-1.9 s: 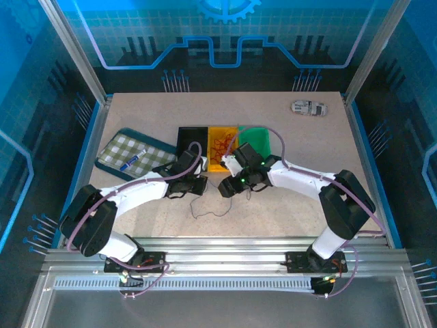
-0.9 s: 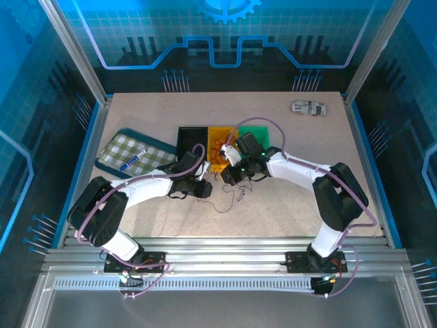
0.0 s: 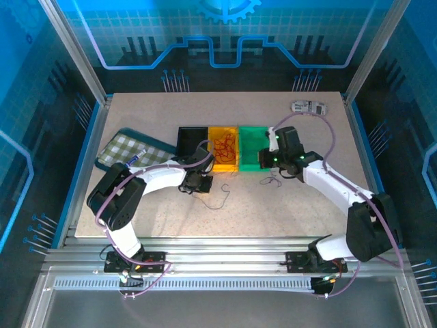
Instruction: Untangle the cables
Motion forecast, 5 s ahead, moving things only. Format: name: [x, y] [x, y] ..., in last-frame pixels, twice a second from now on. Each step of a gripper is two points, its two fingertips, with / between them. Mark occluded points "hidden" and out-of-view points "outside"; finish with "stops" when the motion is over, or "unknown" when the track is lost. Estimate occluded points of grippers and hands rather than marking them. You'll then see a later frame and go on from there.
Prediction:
thin purple cable: [214, 197] [203, 190] [211, 186] [211, 185] [210, 183] [217, 180] [220, 181] [221, 181] [205, 186] [190, 191] [184, 191]
thin purple cable: [260, 176] [292, 169] [286, 171] [277, 168] [267, 163] [268, 162] [269, 164] [269, 166] [283, 158] [261, 141] [234, 140]
robot's left gripper: [202, 188]/[202, 188] [202, 188]/[202, 188] [202, 186]/[206, 188] [221, 170]/[229, 177] [236, 163]/[244, 171] [234, 154]/[243, 163] [240, 153]/[251, 164] [249, 153]/[253, 157] [214, 156]/[214, 156] [184, 164]/[184, 164] [165, 168]/[165, 168]
robot's right gripper: [261, 156]/[261, 156] [302, 150]/[302, 150] [296, 154]/[296, 154] [268, 153]/[268, 153] [260, 138]/[260, 138] [266, 140]/[266, 140] [265, 144]/[265, 144] [264, 145]/[264, 145] [283, 139]/[283, 139] [271, 132]/[271, 132] [205, 114]/[205, 114]

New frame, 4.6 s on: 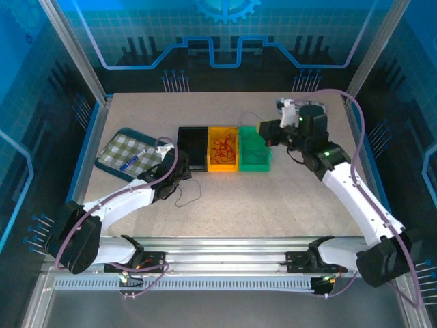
thin purple cable: [187, 191] [184, 191] [180, 190] [178, 189] [178, 189] [178, 189] [178, 189] [179, 188] [181, 181] [185, 149] [191, 142]
thin purple cable: [254, 137] [229, 140] [203, 143] [188, 145] [190, 145] [191, 146] [191, 146] stops
robot's left gripper: [180, 165]/[180, 165] [162, 169]/[162, 169] [156, 169]/[156, 169] [155, 168]/[155, 168] [156, 168]/[156, 168] [156, 169]/[156, 169] [156, 169]/[156, 169] [156, 167]/[156, 167] [158, 149]/[158, 149] [160, 106]/[160, 106] [172, 91]/[172, 91]
robot's right gripper: [259, 124]/[259, 124] [196, 112]/[196, 112] [182, 117]/[182, 117] [201, 144]/[201, 144] [210, 139]/[210, 139] [187, 136]/[187, 136] [195, 140]/[195, 140] [189, 143]/[194, 140] [193, 129]/[202, 125] [215, 148]/[224, 145] [218, 146]/[227, 143]

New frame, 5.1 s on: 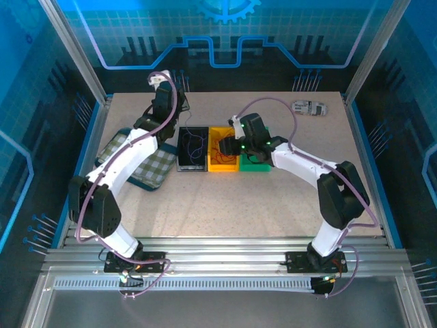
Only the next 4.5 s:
thin purple cable: [193, 142] [193, 146] [193, 149] [193, 152] stops
robot's left gripper: [172, 93]/[172, 93] [182, 123]/[182, 123] [192, 145]/[192, 145] [191, 139]/[196, 139] [184, 128]/[197, 126] [183, 132]/[196, 129] [156, 141]/[170, 135] [119, 166]/[143, 157] [121, 171]/[144, 162] [137, 157]/[160, 154]
robot's right gripper: [221, 145]/[231, 142] [231, 143]/[240, 141] [232, 141]/[242, 140] [233, 141]/[243, 140] [234, 141]/[243, 139] [237, 139]/[247, 138] [262, 138]/[272, 139] [288, 150]/[306, 150] [284, 158]/[307, 156] [285, 155]/[308, 153]

